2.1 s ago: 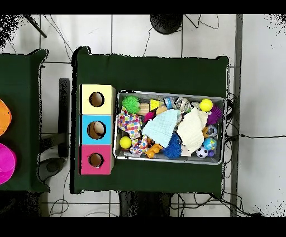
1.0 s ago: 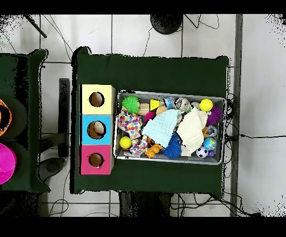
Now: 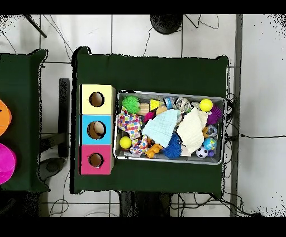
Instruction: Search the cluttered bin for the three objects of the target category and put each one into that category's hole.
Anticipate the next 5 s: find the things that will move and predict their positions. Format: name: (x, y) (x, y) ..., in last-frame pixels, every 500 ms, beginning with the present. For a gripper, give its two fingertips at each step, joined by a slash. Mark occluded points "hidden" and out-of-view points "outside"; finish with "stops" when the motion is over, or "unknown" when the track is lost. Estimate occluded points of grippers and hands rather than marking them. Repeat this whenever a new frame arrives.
gripper: outside outside outside outside outside outside outside outside outside outside (28, 236)/(28, 236)

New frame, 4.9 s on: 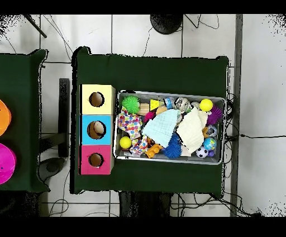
yellow plush duck: hidden (30, 216) (40, 208) (50, 202) (61, 200) (68, 198) (71, 199) (71, 197) (76, 190) (86, 184) (88, 181)
gripper: outside (30, 224)/(30, 224) (41, 210)/(41, 210) (48, 201)/(49, 201) (65, 201)/(65, 201) (72, 201)/(72, 201) (73, 201)/(73, 201) (74, 199)/(74, 199) (78, 192)/(78, 192) (86, 184)/(86, 184) (90, 181)/(90, 181)

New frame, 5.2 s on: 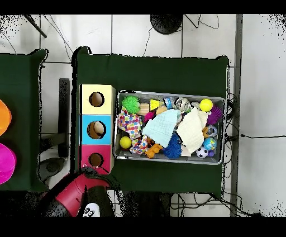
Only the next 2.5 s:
yellow plush duck: (89, 180) (89, 179) (89, 174) (88, 169) (87, 170) (89, 174)
gripper: (90, 180)/(90, 180) (90, 179)/(90, 179) (89, 172)/(89, 172) (88, 169)/(88, 169) (86, 170)/(86, 170) (92, 174)/(92, 174)

